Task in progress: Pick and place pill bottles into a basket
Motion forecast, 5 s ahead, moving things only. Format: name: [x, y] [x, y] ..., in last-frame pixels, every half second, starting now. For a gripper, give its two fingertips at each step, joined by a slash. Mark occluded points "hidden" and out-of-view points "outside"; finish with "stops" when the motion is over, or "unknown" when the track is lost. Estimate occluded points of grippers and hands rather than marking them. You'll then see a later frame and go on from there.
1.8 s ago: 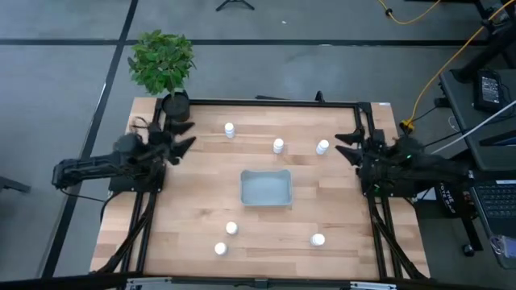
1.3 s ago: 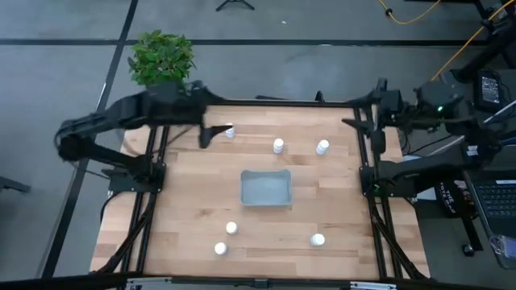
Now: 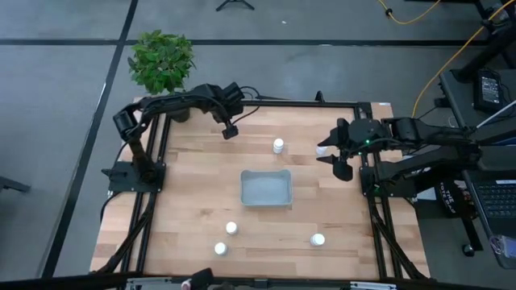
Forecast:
white pill bottle: hidden hidden [230, 130] [237, 144] [249, 168] [262, 176] hidden hidden hidden [251, 180] [251, 180]
robot's left gripper: [227, 117]/[234, 133] [228, 123]/[233, 137] [228, 126]/[231, 132] [237, 127]/[239, 134] [251, 156]/[250, 164] [263, 175]/[261, 183] [261, 181]/[260, 189] [250, 178]/[249, 185] [249, 172]/[249, 182] [250, 163]/[251, 177] [258, 133]/[261, 149]

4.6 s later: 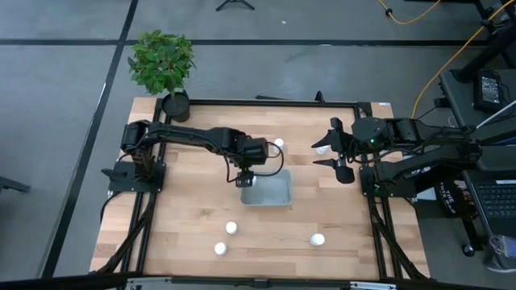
white pill bottle: [322, 147] [322, 147] [322, 147] hidden [314, 144] [296, 159] hidden hidden hidden hidden [279, 184]
robot's left gripper: [252, 160]/[252, 174] [260, 130]/[263, 146] [262, 120]/[267, 137] [262, 121]/[267, 138] [250, 105]/[256, 121] [227, 87]/[236, 101] stops
robot's right gripper: [313, 163]/[312, 148] [322, 155]/[326, 140] [318, 152]/[326, 137] [320, 152]/[325, 142] [317, 149]/[319, 143] [304, 160]/[303, 150] [274, 184]/[273, 175] [283, 184]/[283, 176] [283, 182]/[282, 174] [282, 183]/[282, 175] [283, 185]/[284, 166]

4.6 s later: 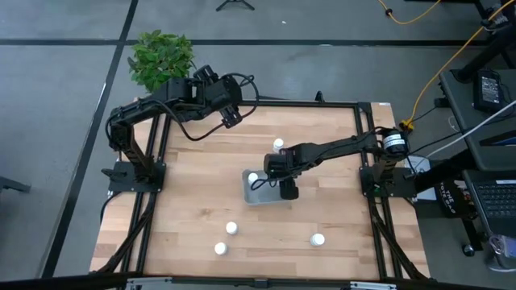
robot's left gripper: [225, 84]/[234, 99] [225, 84]/[234, 99] [221, 83]/[231, 99] [209, 76]/[223, 90] [208, 77]/[221, 91] [207, 78]/[220, 92] [207, 78]/[220, 92] [206, 79]/[219, 93] [212, 86]/[223, 101] [223, 91]/[233, 106] [224, 91]/[234, 105]
robot's right gripper: [282, 184]/[281, 174] [280, 180]/[282, 160] [277, 139]/[283, 122] [279, 145]/[285, 128] [274, 152]/[279, 136] [276, 151]/[279, 141] [277, 153]/[278, 146] [265, 160]/[265, 152] [268, 177]/[268, 168] [270, 182]/[270, 174] [270, 181]/[270, 173]

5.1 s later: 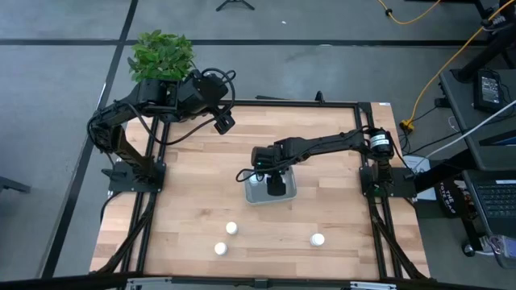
robot's left gripper: [224, 91]/[234, 105] [224, 91]/[234, 105] [227, 104]/[236, 119] [228, 131]/[233, 148] [223, 119]/[226, 135] [225, 123]/[230, 139] [226, 134]/[232, 149] stops
robot's right gripper: [269, 182]/[269, 172] [267, 183]/[267, 171] [276, 153]/[278, 139] [320, 204]/[316, 188] [313, 239]/[318, 227] [315, 238]/[326, 230] [316, 242]/[327, 234] [314, 244]/[325, 235] [313, 245]/[324, 237] [315, 243]/[321, 238] [309, 232]/[314, 225]

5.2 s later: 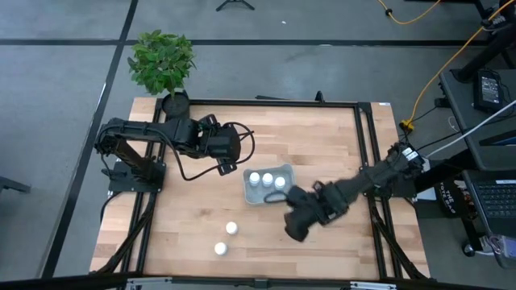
robot's left gripper: [226, 136]/[233, 151] [216, 119]/[224, 134] [209, 110]/[219, 125] [210, 110]/[219, 125] [210, 110]/[219, 125] [211, 112]/[219, 127] [214, 156]/[216, 172] [224, 189]/[225, 204] [226, 199]/[232, 218] [225, 215]/[232, 236] [229, 216]/[235, 235]
robot's right gripper: [298, 216]/[303, 209] [276, 196]/[280, 188] [271, 198]/[274, 191] [273, 198]/[276, 191] [273, 203]/[277, 189] [264, 199]/[267, 187] [281, 158]/[289, 145] [331, 133]/[341, 122] [332, 148]/[339, 135] [332, 152]/[338, 139] [332, 153]/[338, 140]

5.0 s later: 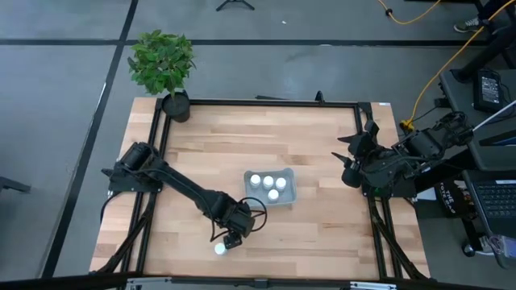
robot's left gripper: [229, 216]/[235, 235] [232, 224]/[234, 232] [238, 215]/[240, 223] [254, 186]/[256, 194] [255, 181]/[256, 189] [252, 185]/[253, 193] [249, 188]/[251, 195] [248, 187]/[251, 199] [246, 194]/[249, 209] [223, 230]/[225, 248] [216, 235]/[220, 258]
robot's right gripper: [332, 153]/[338, 140] [332, 153]/[338, 140] [332, 153]/[338, 140] [333, 153]/[338, 140] [333, 153]/[339, 140] [333, 153]/[339, 140] [332, 153]/[338, 140] [332, 153]/[338, 140] [319, 178]/[320, 163] [315, 171]/[316, 156] [311, 169]/[314, 154]

